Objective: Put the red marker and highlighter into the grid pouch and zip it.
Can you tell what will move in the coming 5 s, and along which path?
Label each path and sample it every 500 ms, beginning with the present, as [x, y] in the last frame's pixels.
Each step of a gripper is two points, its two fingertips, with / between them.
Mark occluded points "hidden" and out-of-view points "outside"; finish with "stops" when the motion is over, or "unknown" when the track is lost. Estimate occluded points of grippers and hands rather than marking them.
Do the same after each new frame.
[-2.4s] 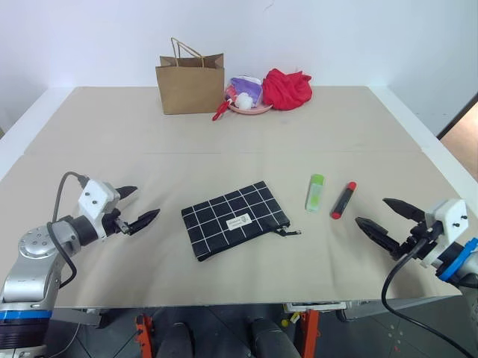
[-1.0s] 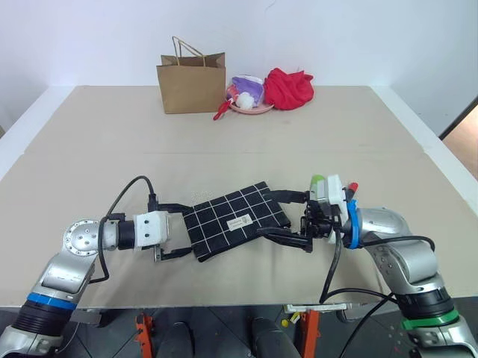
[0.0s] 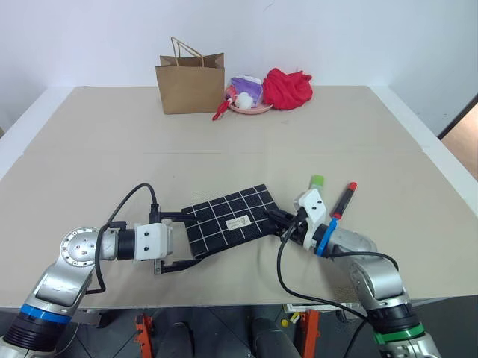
black grid pouch: [233, 222] [234, 222] [234, 222] [236, 218] [241, 213] [244, 210] [246, 207] [248, 206] [251, 204] [252, 202] [255, 199]
left gripper: [199, 218]/[202, 260] [197, 223]/[196, 264] [211, 218]/[210, 252] [221, 225]/[224, 242] [229, 226]/[234, 232] [233, 224]/[234, 228] [236, 222]/[235, 224] [237, 220]/[235, 222] [240, 219]/[238, 220] [241, 216]/[240, 217] [244, 211]/[242, 212]
right gripper: [266, 210]/[264, 213] [266, 212]/[264, 214] [266, 212]/[265, 214] [267, 212]/[265, 214] [271, 212]/[268, 214] [284, 216]/[281, 219] [297, 219]/[294, 224] [291, 217]/[288, 220] [253, 220]/[251, 223] [247, 218]/[245, 221] [274, 198]/[258, 217]

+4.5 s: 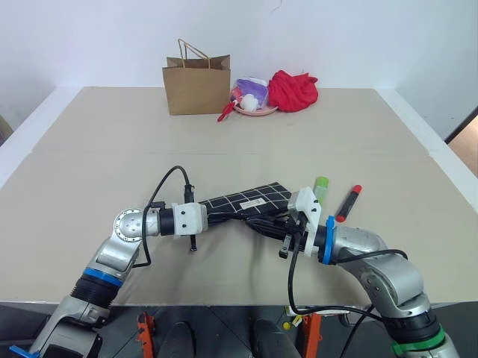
black grid pouch: [252, 202] [255, 199] [253, 198] [251, 198] [249, 198] [247, 197] [248, 198] [251, 204] [256, 210] [260, 213] [261, 211]
green highlighter: [318, 195] [318, 195] [318, 195] [318, 195] [318, 195] [314, 190] [307, 180] [304, 202] [304, 229] [299, 229] [282, 222]
red and black marker: [348, 203] hidden [350, 204] [353, 205] [356, 207] [361, 209] stops
left gripper: [241, 216]/[240, 217] [244, 211]/[242, 212] [241, 208]/[239, 210] [239, 209]/[237, 210] [237, 210]/[235, 211] [235, 209]/[234, 210] [235, 209]/[233, 210] [236, 211]/[235, 213] [239, 216]/[237, 217] [243, 218]/[241, 220] [245, 220]/[244, 221]
right gripper: [247, 218]/[245, 221] [274, 198]/[258, 217] [306, 190]/[285, 202] [314, 197]/[290, 203] [322, 204]/[295, 204] [321, 198]/[307, 200] [323, 187]/[312, 197] [325, 204]/[316, 220] [325, 228]/[319, 245] [320, 228]/[313, 243] [300, 219]/[293, 234]

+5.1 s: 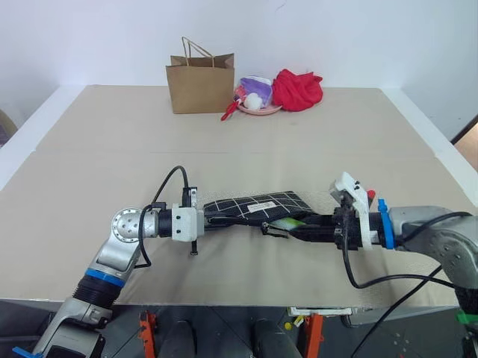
green highlighter: [278, 221] [272, 217] [271, 216] [270, 215] [270, 215] [268, 213] [268, 213] [265, 210] [261, 207] hidden hidden
red and black marker: [361, 210] [361, 210] [361, 210] [359, 208] [352, 204] [315, 186] [304, 230] [302, 227] [291, 219] [283, 212] [281, 212]
right gripper: [295, 217]/[288, 232] [327, 215]/[320, 239] [360, 208]/[337, 218] [362, 210]/[344, 214] [357, 208]/[350, 212] [334, 191]/[324, 203] [323, 231]/[317, 245] [317, 227]/[311, 239] [306, 217]/[300, 229] [300, 209]/[294, 227] [294, 205]/[289, 237]

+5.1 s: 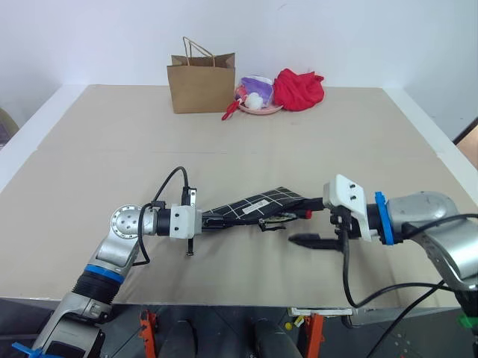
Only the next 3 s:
black grid pouch: [257, 207] [259, 211] [260, 210] [260, 210] [258, 211] [254, 212] [249, 214]
red and black marker: [281, 212] [265, 214] hidden [266, 211] hidden hidden hidden
left gripper: [243, 221]/[241, 222] [242, 221]/[241, 222] [243, 217]/[241, 218] [243, 214]/[241, 216] [238, 212]/[237, 218] [231, 209]/[229, 222] [224, 205]/[222, 226]
right gripper: [293, 204]/[288, 239] [293, 206]/[290, 247] [272, 208]/[268, 245] [264, 218]/[263, 234] [281, 216]/[278, 224] [312, 206]/[305, 217] [343, 195]/[332, 210]

